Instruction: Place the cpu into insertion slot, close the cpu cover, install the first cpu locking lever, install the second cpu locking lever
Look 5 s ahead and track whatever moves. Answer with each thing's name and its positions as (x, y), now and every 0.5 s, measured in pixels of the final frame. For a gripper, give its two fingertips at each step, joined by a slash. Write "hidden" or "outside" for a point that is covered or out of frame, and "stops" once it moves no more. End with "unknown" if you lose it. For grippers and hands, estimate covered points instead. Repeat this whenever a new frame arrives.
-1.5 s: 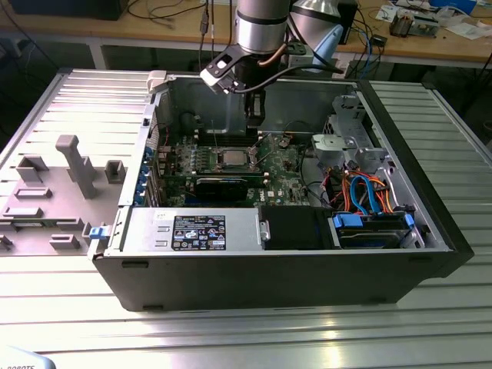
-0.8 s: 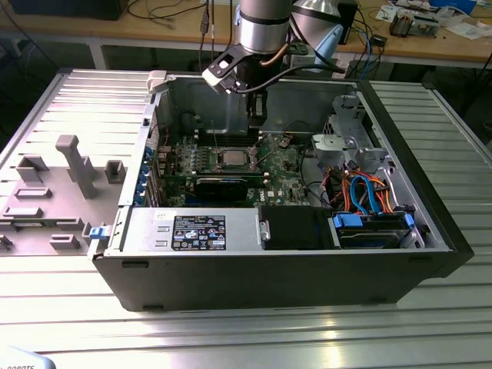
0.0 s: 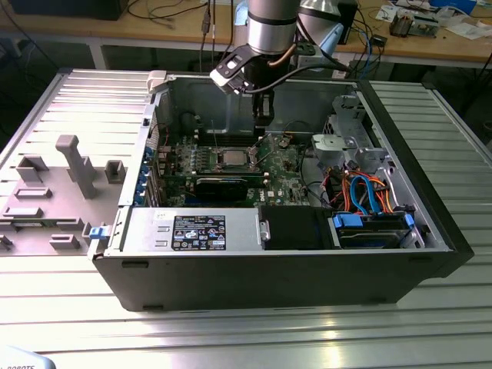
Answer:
gripper: (258, 135)/(258, 135) (261, 135)/(261, 135) (267, 135)/(267, 135) (280, 135)/(280, 135) (281, 135)/(281, 135) (283, 137)/(283, 136) (283, 142)/(283, 142) (282, 145)/(282, 145) (280, 146)/(280, 146) stops

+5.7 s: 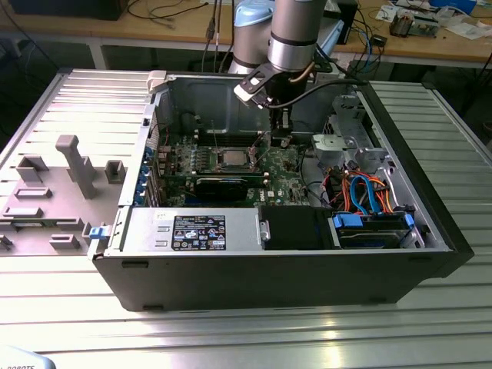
gripper: (274, 145)/(274, 145) (273, 144)/(273, 143) (272, 143)/(272, 142) (271, 143)/(271, 142) (271, 143)/(271, 142) (271, 143)/(271, 142) (271, 143)/(271, 142) (270, 143)/(270, 142) (268, 143)/(268, 142) stops

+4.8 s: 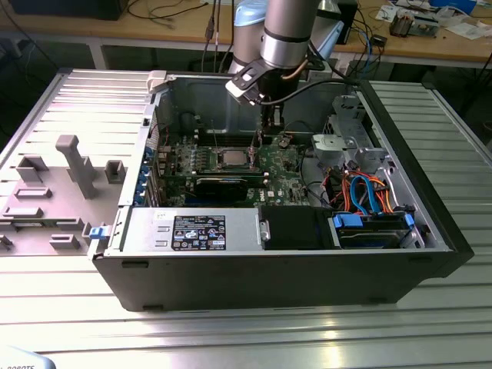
metal CPU cover frame: (256, 147) (256, 147) (255, 147) (255, 147) (255, 147) (255, 147) (254, 147) (254, 147) (254, 147) (249, 149) (245, 152)

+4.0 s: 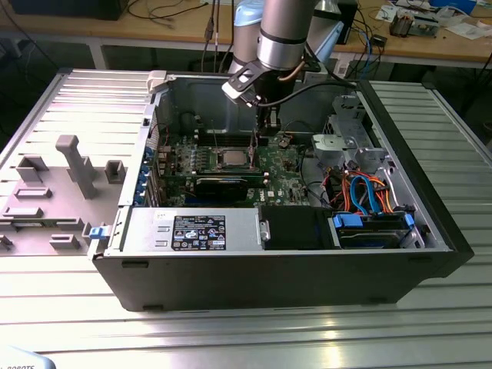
metal CPU cover frame: (254, 147) (249, 149) (245, 152) (240, 155) (236, 157) stops

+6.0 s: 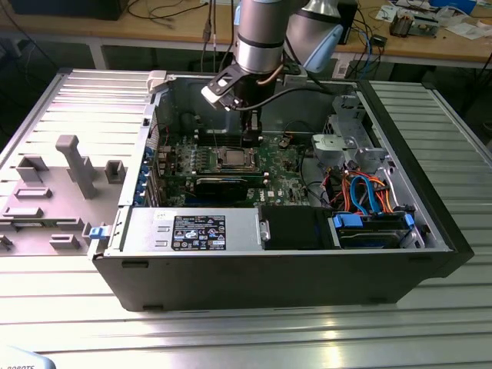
gripper: (246, 147)/(246, 146) (242, 147)/(242, 147) (239, 148)/(239, 148) (234, 149)/(234, 149) (228, 152)/(228, 152) (224, 154)/(224, 154) (223, 156)/(223, 156) (223, 157)/(223, 157) (223, 158)/(223, 158) (223, 156)/(223, 156) (228, 156)/(228, 156)

